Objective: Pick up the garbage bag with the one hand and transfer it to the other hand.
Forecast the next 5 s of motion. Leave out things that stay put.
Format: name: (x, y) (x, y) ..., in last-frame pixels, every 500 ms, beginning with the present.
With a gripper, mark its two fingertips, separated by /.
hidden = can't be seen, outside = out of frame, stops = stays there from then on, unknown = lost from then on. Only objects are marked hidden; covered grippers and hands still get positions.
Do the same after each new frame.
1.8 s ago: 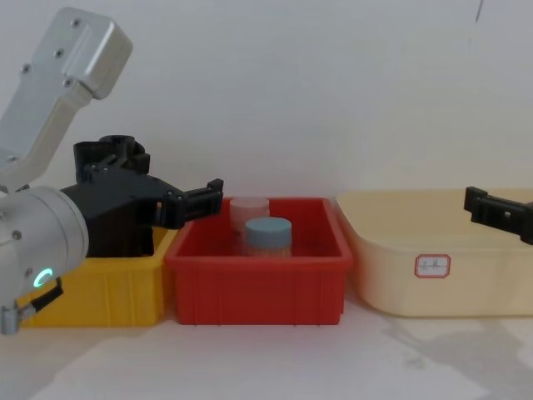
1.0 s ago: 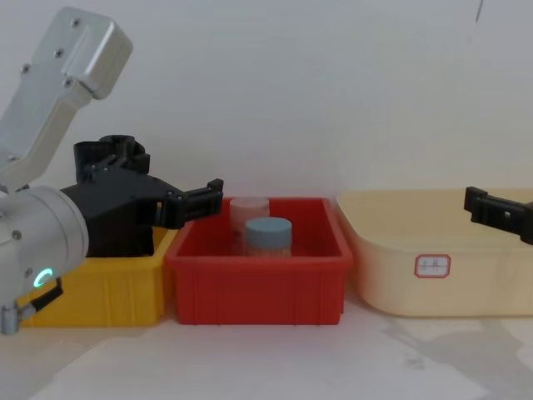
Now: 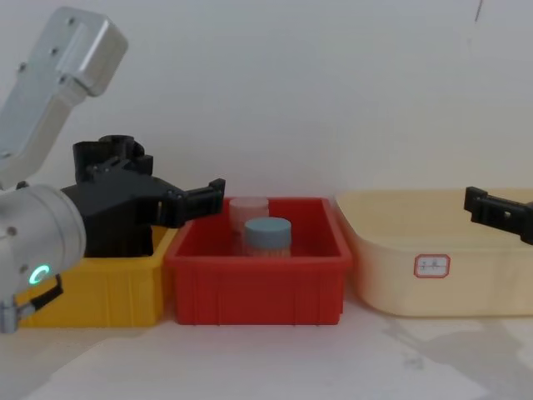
black garbage bag roll: (107, 219) (107, 219) (107, 219) (107, 219) (107, 219) (107, 219) (110, 218) (130, 210) (147, 193) (158, 143) (195, 110)
robot's left gripper: (156, 161)/(225, 186) (125, 178)/(193, 198) (74, 161)/(140, 180) (48, 155)/(111, 171) (47, 166)/(107, 177) (62, 162)/(118, 173) (95, 173)/(146, 187) (145, 183)/(173, 193) (161, 162)/(186, 173) (155, 100)/(179, 112) (205, 80)/(228, 89)
robot's right gripper: (466, 190)/outside (466, 190)/outside (466, 190)/outside (467, 190)/outside (467, 190)/outside (466, 190)/outside (466, 190)/outside (466, 190)/outside (463, 173)/outside (444, 119)/(515, 119) (397, 112)/(462, 104)

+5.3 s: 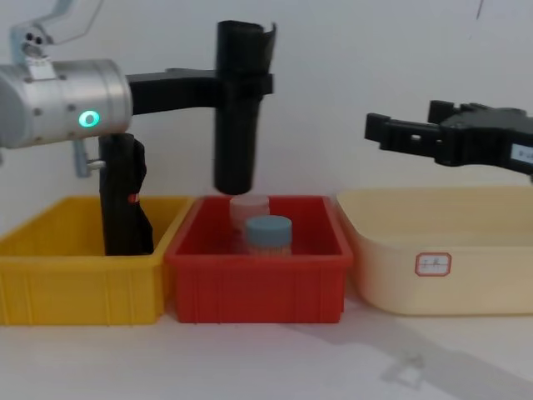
black garbage bag roll: (240, 107) (287, 89) (310, 83) (329, 84) (348, 89) (356, 95) (359, 101) (360, 104) (360, 103) (373, 100) (402, 104)
robot's left gripper: (250, 76)/(273, 80) (299, 56)/(322, 56) (320, 50)/(343, 49) (341, 52)/(363, 50) (360, 56)/(384, 52) (369, 61)/(392, 58) (372, 67)/(396, 63) (373, 71)/(397, 67) (371, 73)/(401, 67) (355, 72)/(405, 62) (318, 57)/(368, 45)
robot's right gripper: (367, 118)/(427, 103) (345, 121)/(403, 107) (347, 124)/(403, 119) (329, 126)/(385, 119) (311, 129)/(367, 119) (316, 143)/(372, 132) (316, 149)/(371, 139) (313, 144)/(360, 136) (320, 141)/(350, 137) (333, 136)/(363, 132) (362, 139)/(391, 136)

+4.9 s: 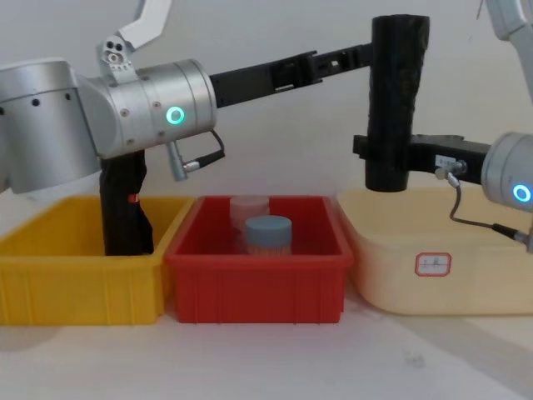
black garbage bag roll: (394, 102) (436, 111) (476, 106) (487, 105) (477, 210) (474, 212) stops
robot's left gripper: (326, 62)/(376, 50) (279, 32)/(331, 17) (231, 30)/(285, 16) (194, 88)/(248, 79) (195, 140)/(246, 133) (197, 155)/(247, 148) (198, 159)/(248, 152) stops
robot's right gripper: (355, 138)/(384, 134) (397, 145)/(427, 142) (438, 139)/(469, 137) (449, 138)/(480, 136) (446, 145)/(488, 141) (440, 148)/(497, 143) (437, 122)/(495, 117) (417, 52)/(475, 46) (356, 50)/(411, 41) (261, 95)/(316, 79) (229, 116)/(283, 100)

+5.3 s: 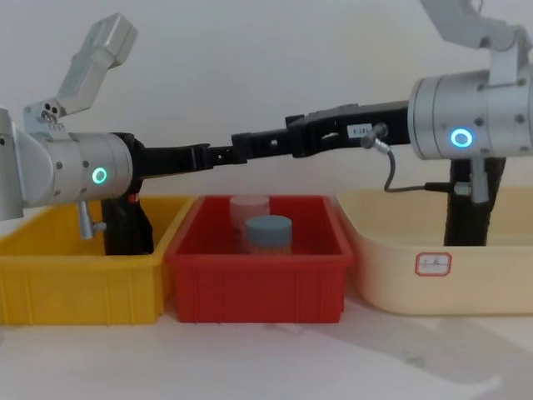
blue-lidded toothpick jar: (268, 259) (268, 259) (268, 259) (268, 259) (268, 259) (268, 259) (268, 259) (280, 204) (291, 149) (339, 103) (390, 177)
robot's right gripper: (231, 140)/(282, 120) (238, 165)/(285, 143) (235, 179)/(280, 158) (235, 198)/(277, 175) (235, 215)/(275, 189) (236, 227)/(275, 200) (236, 239)/(270, 213) (239, 232)/(264, 213) (233, 156)/(263, 144) (289, 65)/(320, 59) (353, 79)/(384, 71)

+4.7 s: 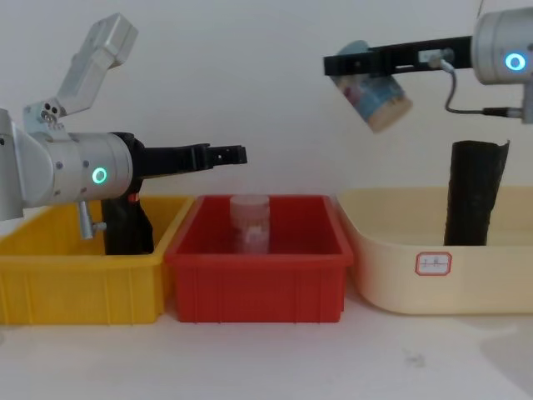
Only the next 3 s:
blue-lidded toothpick jar: (368, 87) (405, 238) (422, 254) stops
robot's right gripper: (319, 61)/(350, 55) (360, 96)/(398, 84) (357, 111)/(402, 93) (342, 76)/(392, 65) (311, 108)/(366, 95) (285, 129)/(344, 111) (277, 133)/(338, 114)

